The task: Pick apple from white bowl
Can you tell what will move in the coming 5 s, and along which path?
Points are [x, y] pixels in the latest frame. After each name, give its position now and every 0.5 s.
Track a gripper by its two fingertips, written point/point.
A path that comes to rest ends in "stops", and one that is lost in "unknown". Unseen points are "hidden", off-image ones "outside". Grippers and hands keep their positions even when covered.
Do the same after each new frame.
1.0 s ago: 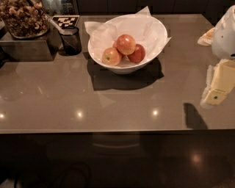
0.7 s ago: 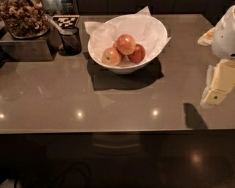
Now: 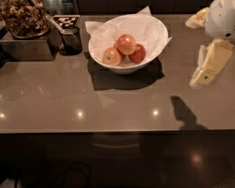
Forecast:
robot gripper: [194, 86]/[187, 24] [176, 61]/[171, 6] [170, 48]/[166, 0] [164, 47]/[161, 0] [153, 41]/[150, 0] [148, 34]/[145, 1] [144, 36]/[142, 5] [139, 41]/[136, 12] [134, 47]/[130, 20] [131, 50]/[128, 26] [129, 52]/[126, 28]

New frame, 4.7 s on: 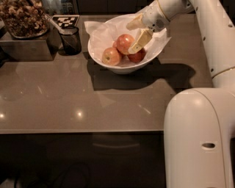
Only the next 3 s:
red-yellow apple: [126, 44] [126, 44] [126, 44] [126, 42] [126, 41] [127, 35] [129, 28]
pale orange apple: [112, 57] [112, 57] [113, 57] [114, 57] [115, 57] stops
robot gripper: [131, 51]/[127, 27] [129, 52]/[125, 29] [127, 52]/[125, 30] [127, 50]/[125, 32] [127, 49]/[126, 33] [129, 42]/[127, 26] [131, 36]/[129, 20]

